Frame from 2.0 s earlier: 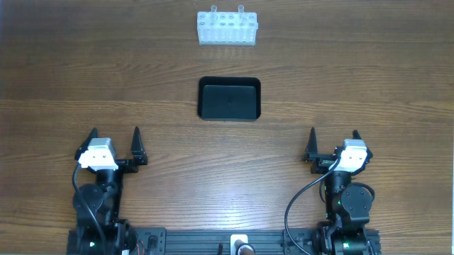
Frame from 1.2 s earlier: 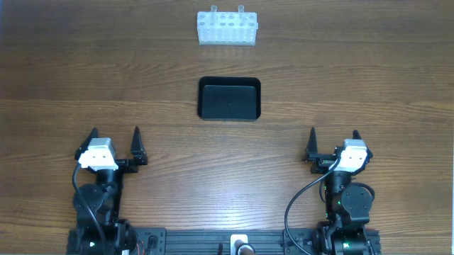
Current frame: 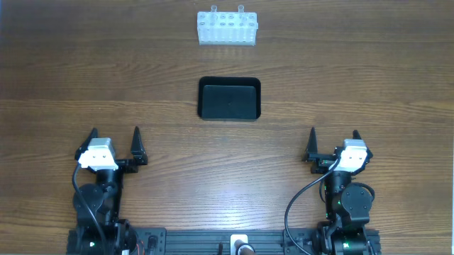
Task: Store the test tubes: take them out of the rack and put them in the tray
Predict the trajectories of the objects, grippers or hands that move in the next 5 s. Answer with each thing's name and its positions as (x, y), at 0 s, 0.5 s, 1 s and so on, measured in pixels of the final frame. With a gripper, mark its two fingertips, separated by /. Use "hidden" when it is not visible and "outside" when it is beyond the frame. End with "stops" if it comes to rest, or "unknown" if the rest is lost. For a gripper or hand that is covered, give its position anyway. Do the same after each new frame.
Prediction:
robot's left gripper: (98, 129)/(136, 127) (98, 129)/(136, 127) (98, 129)/(136, 127) (89, 114)/(131, 113) (111, 64)/(155, 71) (163, 29)/(203, 33) (185, 16)/(222, 18) (199, 15)/(232, 17) (203, 16)/(233, 18) (205, 12)/(235, 14) (206, 15)/(232, 16)

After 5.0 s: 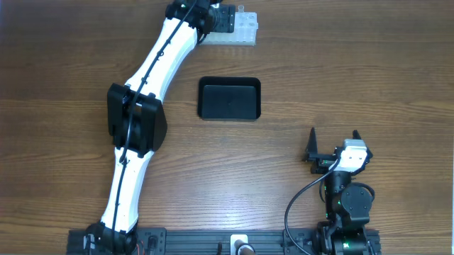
clear glass test tube: hidden hidden hidden hidden hidden hidden (209, 20) (202, 15) (198, 52) (200, 70) (204, 82)
robot's left gripper: (206, 15)/(232, 16) (209, 15)/(226, 15) (210, 15)/(223, 15) (212, 15)/(219, 15) (213, 14)/(217, 14) (212, 14)/(215, 14) (213, 4)/(216, 4) outside (195, 38)/(199, 38) (208, 58)/(211, 58) (214, 72)/(217, 72)

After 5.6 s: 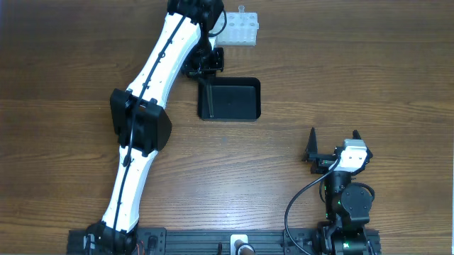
robot's left gripper: (211, 82)/(215, 82) (208, 83)/(211, 83) (207, 81)/(211, 81) (209, 84)/(212, 84) (210, 83)/(213, 83) (208, 83)/(215, 83) (214, 79)/(223, 79) (212, 28)/(228, 28) outside (208, 1)/(226, 1) (210, 1)/(229, 1)

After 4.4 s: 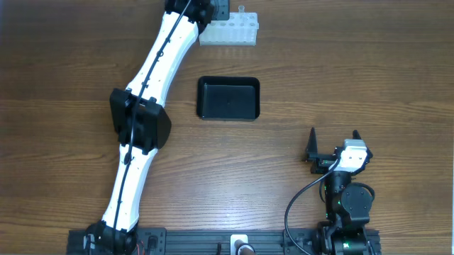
clear glass test tube: hidden hidden hidden hidden hidden hidden hidden hidden hidden (208, 4) (206, 20)
robot's left gripper: (207, 3)/(225, 2) outside (210, 3)/(229, 3) (209, 2)/(227, 3) (209, 3)/(225, 3) (212, 4)/(220, 4) (213, 4)/(217, 4) (214, 4)/(217, 4) outside outside outside

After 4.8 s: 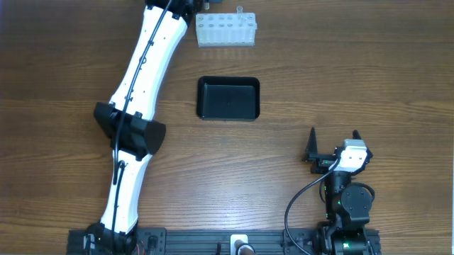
clear glass test tube: (206, 3) (205, 46) (216, 81) (213, 87) (211, 94) (210, 98) stops
robot's left gripper: outside (204, 31)/(208, 31) (216, 62)/(220, 61) (218, 72)/(222, 72) (215, 84)/(219, 84) (213, 83)/(216, 83) (212, 82)/(215, 82) (212, 85)/(216, 85) (209, 88)/(219, 88) (212, 69)/(225, 69) (199, 26)/(221, 26)

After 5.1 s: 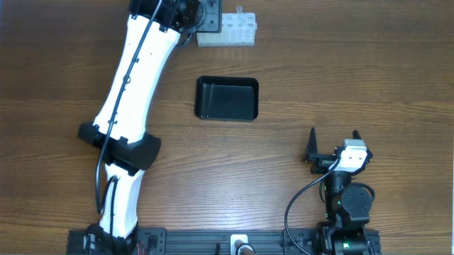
robot's left gripper: (193, 18)/(217, 18) (172, 6)/(215, 3) (116, 29)/(158, 19) (84, 77)/(122, 72) (88, 115)/(124, 112) (100, 130)/(135, 126) stops
robot's right gripper: (315, 129)/(354, 131) (315, 129)/(354, 131) (315, 129)/(354, 131) (315, 129)/(354, 131) (315, 129)/(354, 131) (315, 129)/(354, 131) (315, 129)/(354, 131) (315, 129)/(354, 131) (315, 129)/(354, 131) (315, 132)/(353, 134) (344, 122)/(394, 128)

